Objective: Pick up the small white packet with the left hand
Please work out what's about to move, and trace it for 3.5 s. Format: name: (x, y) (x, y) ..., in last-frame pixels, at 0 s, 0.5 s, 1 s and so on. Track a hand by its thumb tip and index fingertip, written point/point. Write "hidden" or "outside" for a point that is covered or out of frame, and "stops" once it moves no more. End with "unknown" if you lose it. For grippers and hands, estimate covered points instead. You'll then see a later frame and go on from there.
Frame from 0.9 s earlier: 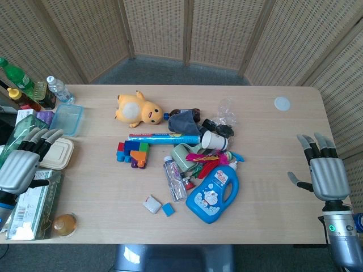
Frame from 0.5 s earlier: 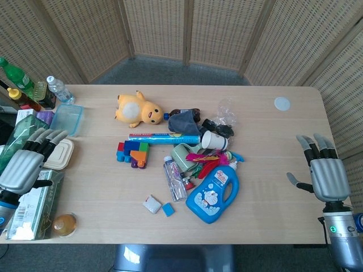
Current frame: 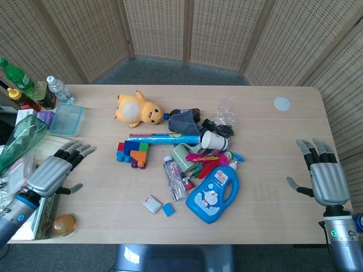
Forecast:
small white packet: (152, 204) (152, 204) (152, 204) (152, 204) (153, 205) (150, 205) (143, 191) (126, 163)
left robot hand: (82, 185)/(96, 148) (117, 199)/(140, 169) (136, 207)/(155, 185) (140, 210)/(158, 191) (146, 213)/(163, 197) (147, 211)/(160, 197) (141, 198)/(151, 185) (125, 171)/(132, 155)
right robot hand: (288, 178)/(297, 141) (293, 182)/(304, 145) (301, 184)/(315, 147) (306, 185)/(321, 148) (311, 186)/(328, 148) (315, 188)/(333, 150) (312, 187)/(330, 149) (305, 186)/(320, 148)

